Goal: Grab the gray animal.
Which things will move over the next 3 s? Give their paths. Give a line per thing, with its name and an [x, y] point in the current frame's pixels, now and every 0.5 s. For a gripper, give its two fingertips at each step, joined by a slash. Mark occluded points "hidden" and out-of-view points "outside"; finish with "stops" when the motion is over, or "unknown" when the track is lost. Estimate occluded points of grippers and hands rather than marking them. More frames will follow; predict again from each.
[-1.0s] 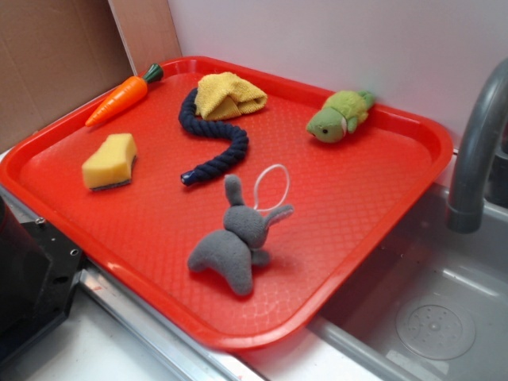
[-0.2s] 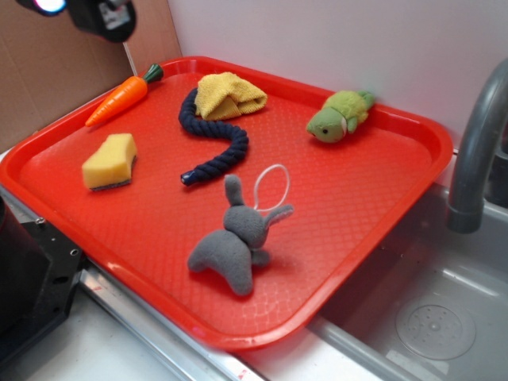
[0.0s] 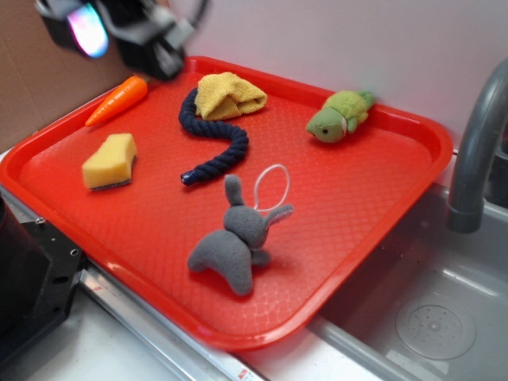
gray plush bunny: [236, 242] [236, 242] [236, 242] [236, 242] [227, 260] [200, 282] [171, 291]
black robot gripper: [97, 56]/[140, 73] [111, 112]/[157, 131] [125, 169]/[175, 188] [178, 219]/[221, 239] [193, 266]/[232, 288] [165, 291]/[202, 317] [132, 297]/[173, 329]

